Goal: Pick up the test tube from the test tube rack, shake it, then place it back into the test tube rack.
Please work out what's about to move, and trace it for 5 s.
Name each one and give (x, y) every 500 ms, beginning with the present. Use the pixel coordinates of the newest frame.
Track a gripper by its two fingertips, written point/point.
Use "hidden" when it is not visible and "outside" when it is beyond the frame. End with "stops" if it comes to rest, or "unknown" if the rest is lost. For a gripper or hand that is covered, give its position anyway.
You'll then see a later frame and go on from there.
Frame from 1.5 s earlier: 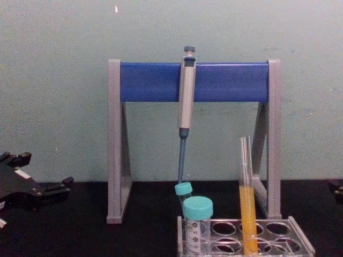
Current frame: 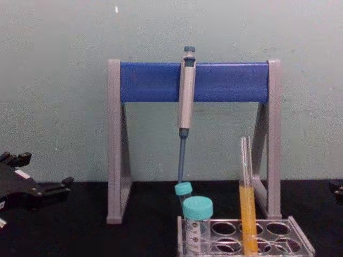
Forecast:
robot's right gripper: (335, 185)/outside (335, 185)/outside (335, 185)/outside (335, 185)/outside (327, 191)/outside (301, 197)/(337, 179) (265, 201)/(297, 183) (237, 198)/(268, 181) (222, 195)/(254, 179) (222, 195)/(253, 179) (226, 192)/(249, 181)

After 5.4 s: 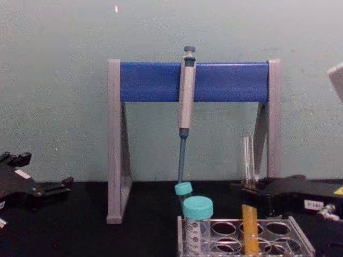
glass test tube with orange liquid: (249, 198) (250, 197) (253, 190) (257, 182) (257, 150) (252, 127) (272, 131) (274, 160) (257, 136) (256, 127) (266, 141)
robot's right gripper: (233, 189)/(244, 184) (235, 188)/(243, 184) (236, 182)/(244, 178) (242, 174)/(250, 170) (244, 137)/(253, 133) (240, 114)/(248, 111) (257, 118)/(266, 114) (259, 146)/(267, 141) (232, 120)/(240, 117) (244, 112)/(253, 109) (259, 121)/(268, 117)

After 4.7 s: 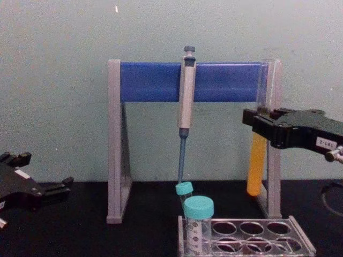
glass test tube with orange liquid: (260, 127) (269, 150) (273, 159) (267, 148) (262, 137) (256, 132) (251, 133) (245, 134) (256, 128) (263, 129) (263, 130)
robot's right gripper: (247, 115)/(256, 112) (266, 132)/(275, 128) (241, 148)/(249, 143) (230, 119)/(238, 116) (244, 118)/(253, 115) (253, 119)/(262, 116) (265, 141)/(274, 137) (230, 127)/(239, 124) (246, 114)/(256, 111) (250, 116)/(259, 113) (251, 116)/(260, 113)

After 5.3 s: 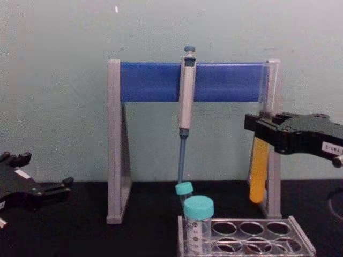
glass test tube with orange liquid: (263, 133) (260, 141) (258, 150) (256, 157) (255, 167) (255, 181) (255, 188) (254, 193) (254, 197) stops
robot's right gripper: (250, 120)/(259, 117) (246, 127)/(254, 123) (245, 140)/(254, 136) (242, 142)/(250, 139) (242, 152)/(251, 149) (241, 167)/(249, 163) (241, 175)/(249, 172) (239, 184)/(247, 180) (239, 188)/(247, 184) (240, 190)/(248, 186) (239, 192)/(247, 187)

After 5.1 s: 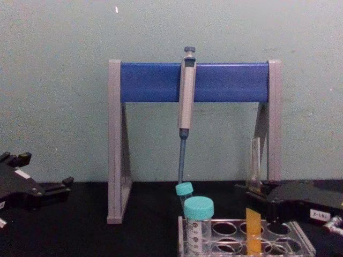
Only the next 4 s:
glass test tube with orange liquid: (254, 199) (245, 198) stops
robot's right gripper: (239, 192)/(247, 187) (231, 196)/(252, 185) (225, 199)/(259, 181) (241, 192)/(274, 174) (307, 184)/outside (319, 224)/outside (310, 243)/outside stops

